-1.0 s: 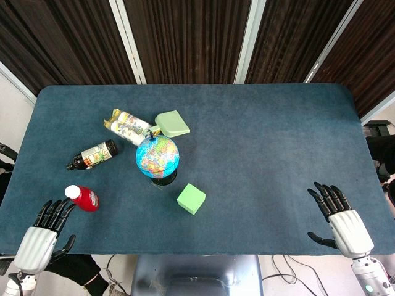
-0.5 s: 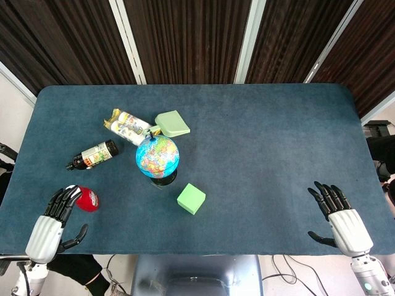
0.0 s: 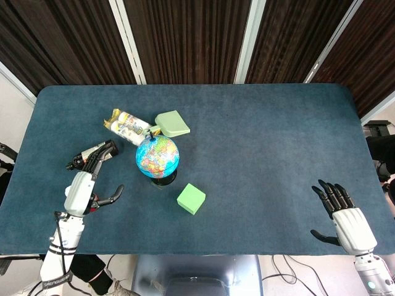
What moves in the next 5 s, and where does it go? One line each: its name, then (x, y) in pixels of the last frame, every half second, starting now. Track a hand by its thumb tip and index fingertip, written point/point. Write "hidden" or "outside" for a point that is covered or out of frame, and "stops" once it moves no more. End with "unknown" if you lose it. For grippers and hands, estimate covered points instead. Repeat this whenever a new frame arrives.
left robot hand: (122, 186)/(113, 147) (147, 160)/(136, 124) (156, 154)/(146, 119) (155, 152)/(145, 119) (148, 149)/(138, 119) (143, 147)/(133, 117) (148, 150)/(137, 117) (160, 152)/(151, 118) (159, 153)/(150, 120) (152, 151)/(144, 121) (146, 148)/(137, 119)
right robot hand: (311, 231)/(312, 187) (313, 229)/(314, 184) (315, 228)/(318, 183) (317, 228)/(321, 183) (317, 228)/(321, 183) (317, 228)/(322, 183) (317, 229)/(320, 184) (319, 229)/(323, 183) (320, 229)/(324, 183) stops

